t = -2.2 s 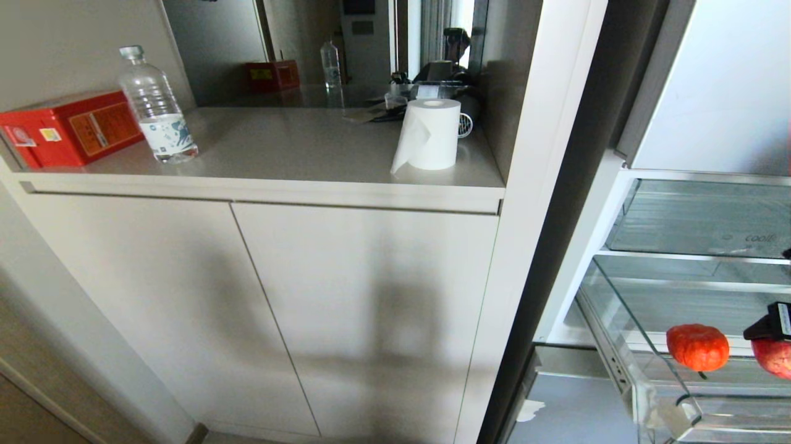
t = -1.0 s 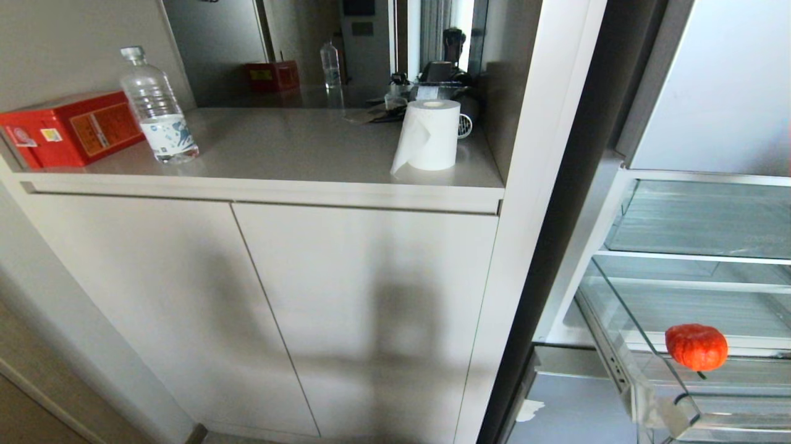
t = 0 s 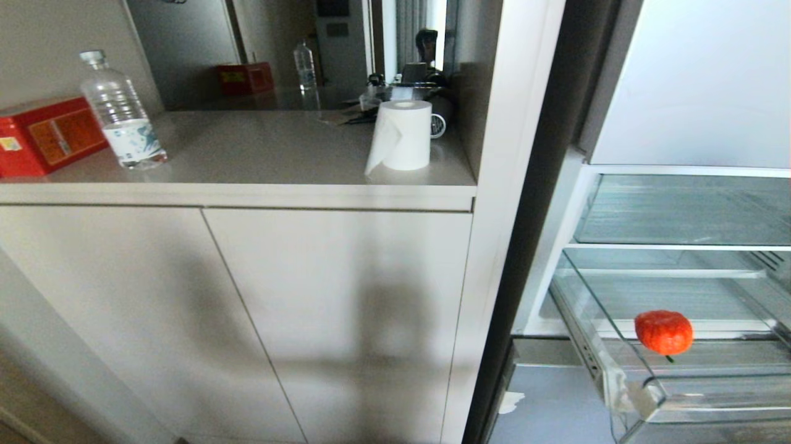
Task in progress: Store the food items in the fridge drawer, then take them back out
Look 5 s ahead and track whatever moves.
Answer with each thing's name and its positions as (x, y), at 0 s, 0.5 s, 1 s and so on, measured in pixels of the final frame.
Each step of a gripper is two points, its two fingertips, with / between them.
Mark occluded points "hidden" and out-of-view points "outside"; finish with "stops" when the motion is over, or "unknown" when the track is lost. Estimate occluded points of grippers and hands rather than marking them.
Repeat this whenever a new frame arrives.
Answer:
small orange pumpkin: (664, 333) (559, 310) (454, 287) (409, 277) stops

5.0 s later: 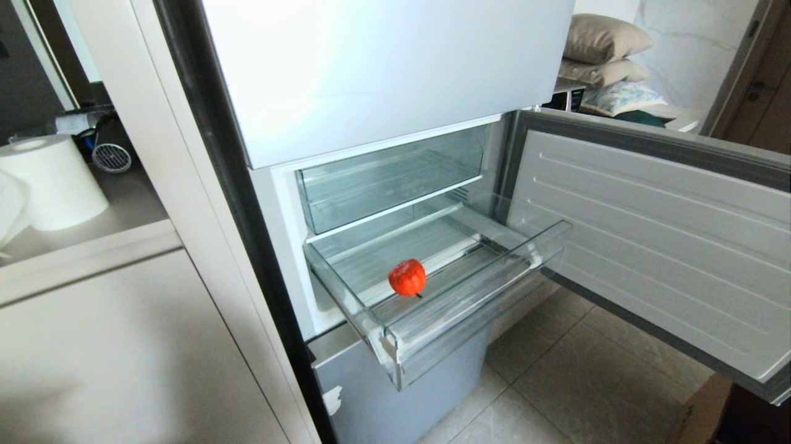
small orange pumpkin: (407, 277) (407, 277) (407, 277) (407, 277) (407, 277) (407, 277) (407, 277) (408, 277) (409, 277) (454, 283) (551, 295)

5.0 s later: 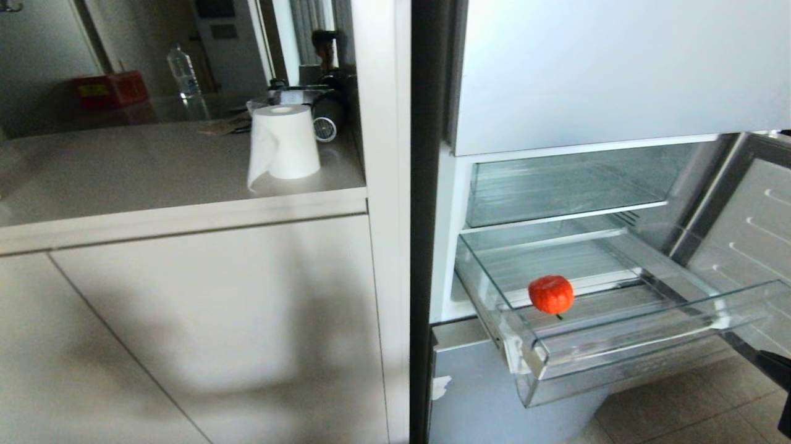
small orange pumpkin: (551, 295) (590, 306) (590, 306) (590, 306) (590, 306) (590, 306) (599, 306) (611, 306) (623, 306) stops
black robot gripper: (756, 359)/(760, 353) (752, 311)/(753, 305) (667, 300)/(670, 297) (609, 300)/(611, 297) (580, 301)/(588, 295) (565, 304)/(579, 295) (574, 300)/(587, 292) (589, 294)/(599, 289) (604, 287)/(611, 286) (607, 289)/(619, 285) (598, 291)/(616, 286)

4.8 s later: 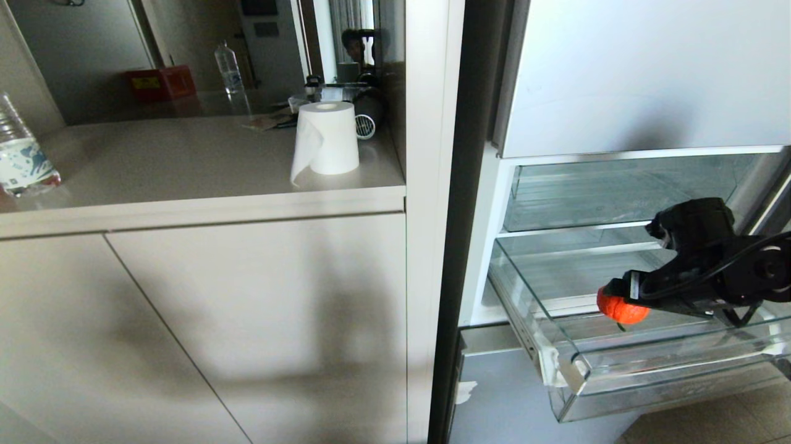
small orange pumpkin: (624, 305) (624, 305) (625, 306) (626, 302) (627, 296) (666, 265) (790, 245) hidden hidden hidden hidden
black robot gripper: (603, 291)/(617, 286) (589, 290)/(614, 285) (588, 296)/(615, 291) (593, 297)/(616, 291) (601, 294)/(617, 287) (641, 267)/(653, 259) (777, 252)/(787, 242) outside outside outside outside

